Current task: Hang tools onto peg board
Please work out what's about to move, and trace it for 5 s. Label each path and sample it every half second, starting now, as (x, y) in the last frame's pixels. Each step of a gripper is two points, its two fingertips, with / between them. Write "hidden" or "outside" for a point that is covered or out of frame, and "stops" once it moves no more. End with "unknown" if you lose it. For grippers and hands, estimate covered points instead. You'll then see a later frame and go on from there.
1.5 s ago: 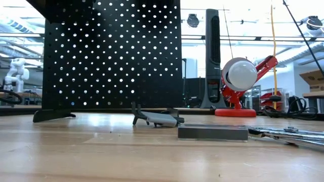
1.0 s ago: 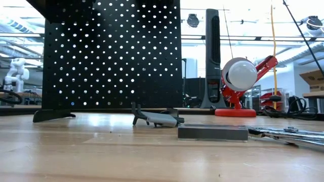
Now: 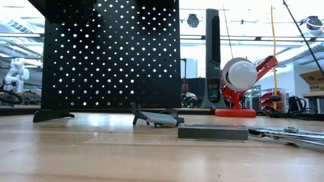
black pegboard: (110, 55) (109, 55) (107, 55) (106, 55) (106, 55) (105, 55) stops

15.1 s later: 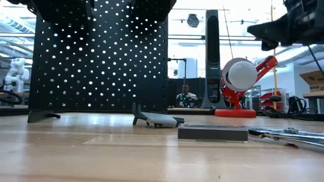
left gripper: (78, 6)/(68, 21) (80, 8)/(69, 23) (81, 19)/(70, 33) (80, 38)/(67, 48) (74, 47)/(61, 56) (70, 48)/(58, 58) (68, 49)/(56, 59) stops
right gripper: (248, 29)/(263, 48) (251, 42)/(263, 59) (251, 42)/(263, 59) (251, 43)/(263, 59) (253, 46)/(263, 61) (256, 51)/(264, 65) (256, 55)/(264, 68) (254, 57)/(264, 68) stops

